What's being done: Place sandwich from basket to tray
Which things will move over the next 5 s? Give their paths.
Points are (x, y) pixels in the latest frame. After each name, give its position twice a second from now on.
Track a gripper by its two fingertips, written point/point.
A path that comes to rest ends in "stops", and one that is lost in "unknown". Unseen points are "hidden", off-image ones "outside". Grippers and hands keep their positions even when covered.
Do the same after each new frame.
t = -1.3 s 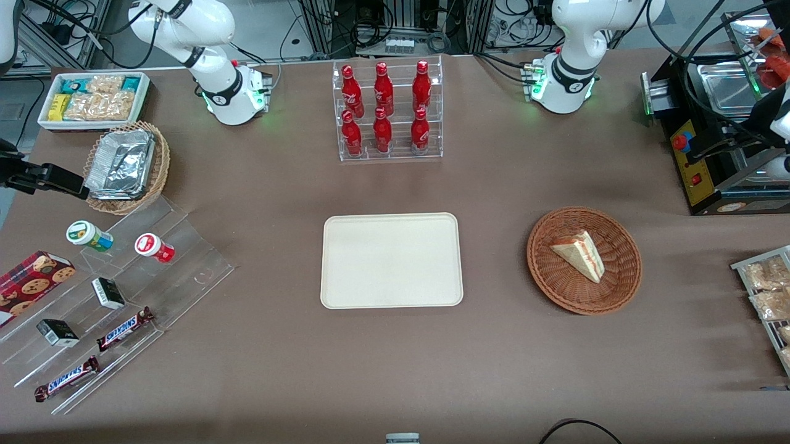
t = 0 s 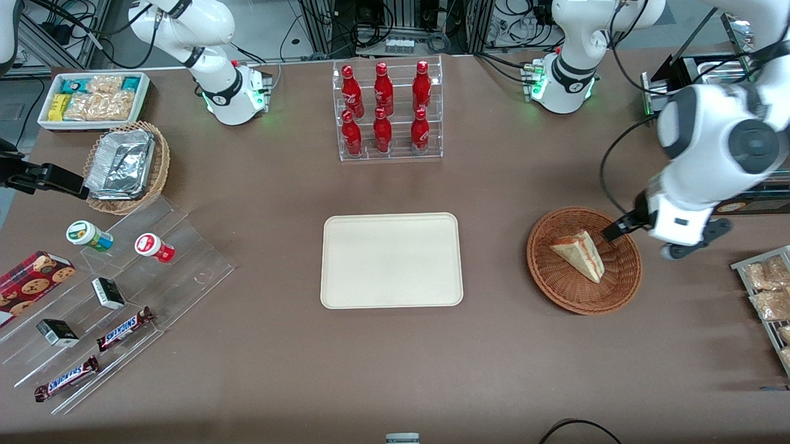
triangular sandwich: (580, 255) (580, 258) (580, 260) (580, 260) (585, 253) (544, 227) (486, 223) (437, 240) (389, 257) stops
gripper: (609, 236)/(642, 217) (585, 248)/(609, 226) (574, 253)/(596, 232) (570, 255)/(588, 237) (581, 247)/(587, 241) (551, 212)/(560, 207) (459, 193)/(469, 191) (400, 216)/(409, 216) (386, 242)/(393, 242) (386, 247)/(393, 247) (377, 248)/(401, 248)

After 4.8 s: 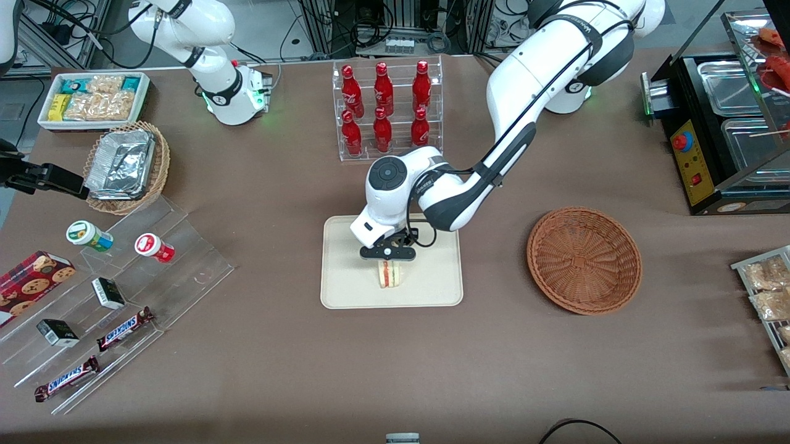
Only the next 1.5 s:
gripper: (382, 248)/(398, 248) (384, 243)/(419, 239) (452, 224)/(492, 209) (557, 198)/(604, 186)

